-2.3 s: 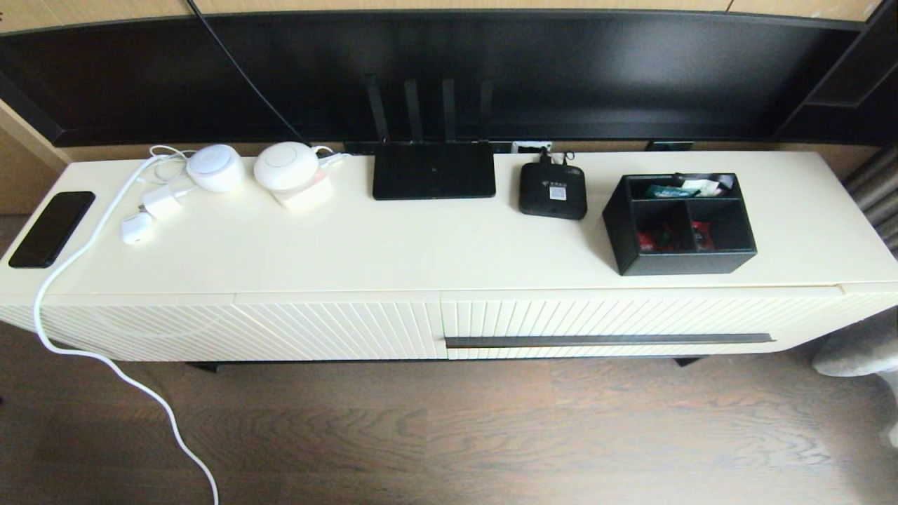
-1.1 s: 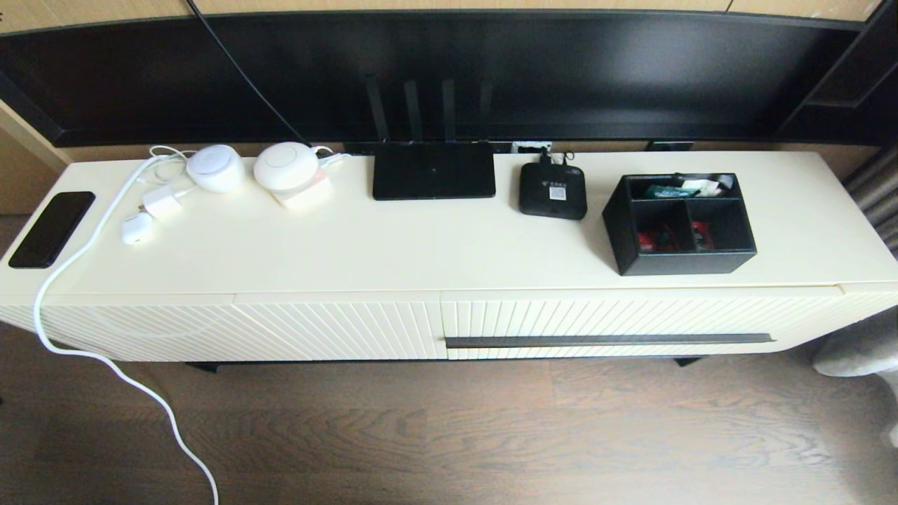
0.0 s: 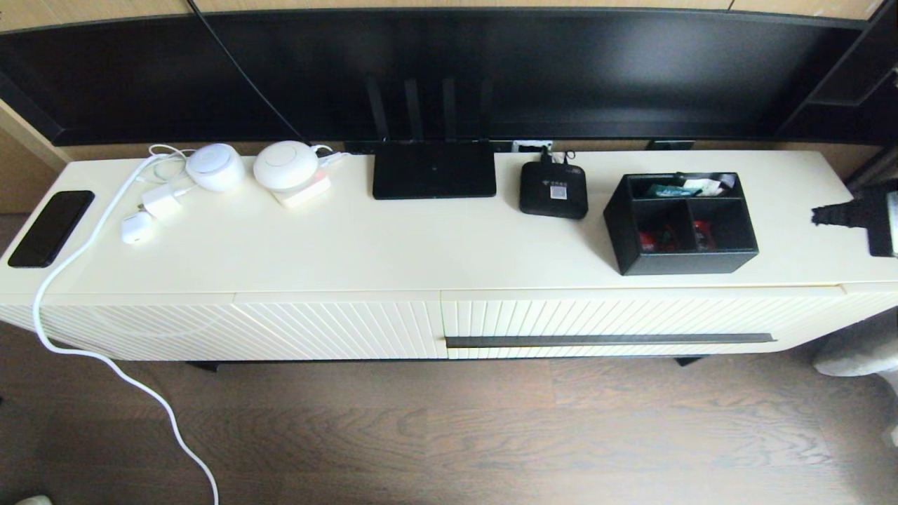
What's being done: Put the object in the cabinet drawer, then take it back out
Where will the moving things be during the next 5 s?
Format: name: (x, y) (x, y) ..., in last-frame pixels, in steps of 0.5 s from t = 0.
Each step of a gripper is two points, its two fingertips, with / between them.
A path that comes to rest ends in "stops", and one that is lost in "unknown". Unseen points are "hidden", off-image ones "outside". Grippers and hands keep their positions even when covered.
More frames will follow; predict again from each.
robot's right gripper: (815, 211)/(817, 211) (710, 253)/(711, 252) (704, 361)/(706, 360) (693, 405)/(693, 403) (663, 412)/(664, 411) (644, 415)/(644, 414) (639, 422)/(639, 420) (648, 421)/(647, 419) (649, 441)/(643, 410) (646, 429)/(638, 375) (633, 418)/(627, 358)

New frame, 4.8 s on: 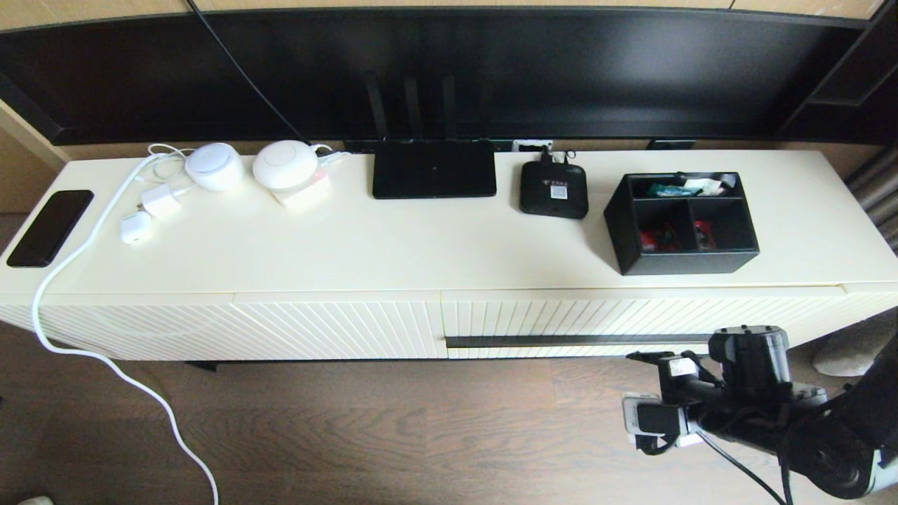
cream drawer with black handle: (631, 317) (631, 317) (631, 317) (631, 317) (631, 317) (631, 318) (635, 327) (637, 333) (640, 338) stops
robot's right gripper: (636, 417)/(631, 359) (627, 414)/(622, 354) (619, 403)/(615, 343) (616, 400)/(613, 342) (614, 398)/(612, 340) (618, 407)/(615, 349) (629, 435)/(622, 373) (649, 462)/(640, 393) (683, 466)/(675, 410) (737, 451)/(737, 449) (756, 398)/(757, 397)

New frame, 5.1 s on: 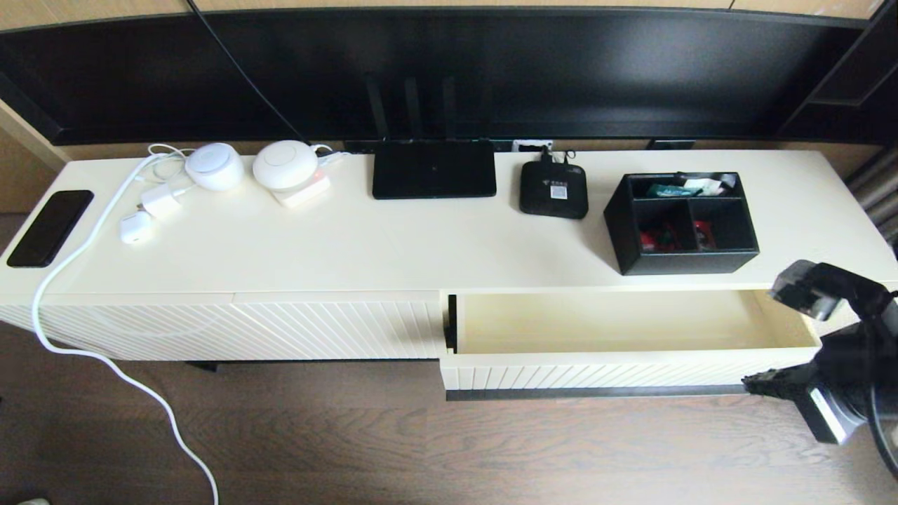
black compartment organizer box: (682, 223) (682, 223) (682, 223) (683, 223) (687, 225) (697, 232) (713, 249) (730, 267) (727, 264) (722, 259) (714, 251)
cream drawer with black handle: (641, 341) (641, 341) (641, 341) (641, 341) (642, 342) (644, 348) (649, 366) (654, 385) stops
robot's right gripper: (746, 382)/(747, 382) (688, 344)/(689, 344) (661, 326)/(662, 326) (657, 325)/(658, 325) (666, 348)/(668, 347) (670, 380)/(672, 380) (690, 432)/(691, 432) (707, 470)/(708, 469) (705, 440)/(706, 439) (711, 391)/(713, 391) (705, 355)/(706, 354)

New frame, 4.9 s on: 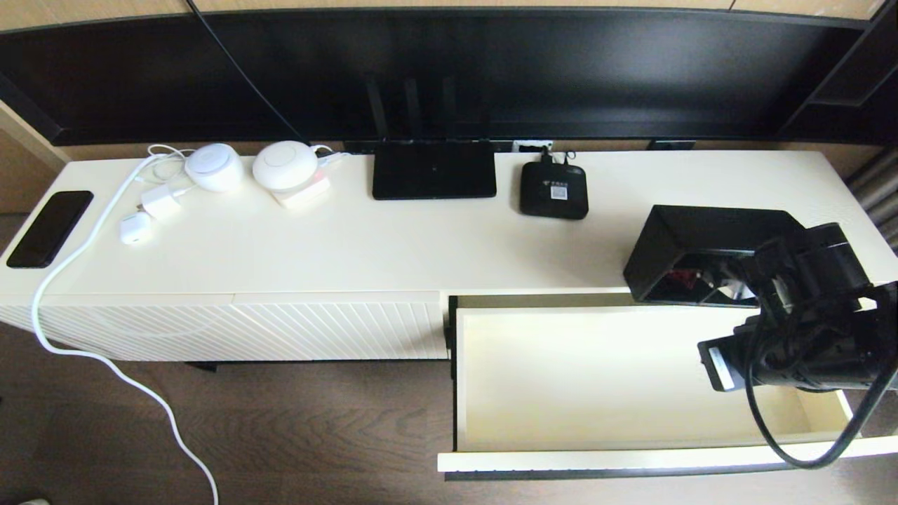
black compartment organizer box: (718, 255) (686, 222) (683, 220) (683, 216) stops
robot's right gripper: (704, 360)/(706, 360) (709, 322)/(711, 322) (707, 287)/(708, 287) (704, 258)/(706, 257) (706, 249)/(708, 249) (732, 249)/(734, 248) (762, 234)/(763, 234) (735, 224)/(737, 224) (771, 260)/(773, 260) (811, 268)/(813, 268) (746, 254)/(799, 250)

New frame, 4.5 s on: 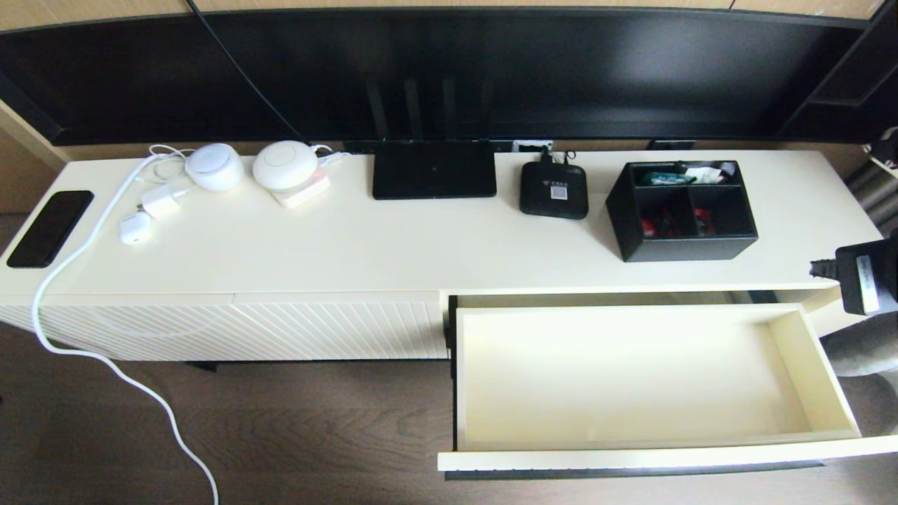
robot's right gripper: (811, 269)/(813, 269) (750, 254)/(802, 249) (703, 227)/(774, 226) (667, 222)/(739, 220) (659, 219)/(730, 215) (658, 218)/(728, 215) (651, 220)/(718, 223) (654, 226)/(721, 229) (654, 227)/(717, 231) (676, 226)/(691, 227) (680, 231)/(684, 231)

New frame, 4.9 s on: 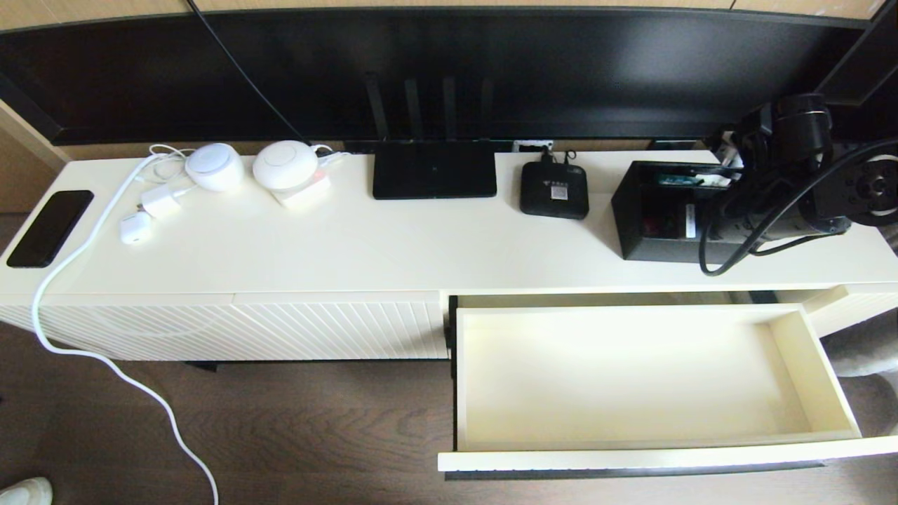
black compartment organizer box: (688, 212) (702, 241) (716, 270) (736, 322) (732, 349) (708, 350) (688, 348) (673, 354) (663, 361) (659, 370) (658, 372)
robot's right gripper: (680, 230)/(684, 231) (688, 224)/(691, 224) (715, 282)/(719, 281) (746, 339)/(750, 339) (736, 377)/(740, 377) (707, 371)/(710, 371) (686, 361)/(689, 360) (674, 368)/(677, 368) (664, 376)/(668, 376) (647, 379)/(682, 377) (665, 343)/(724, 335)

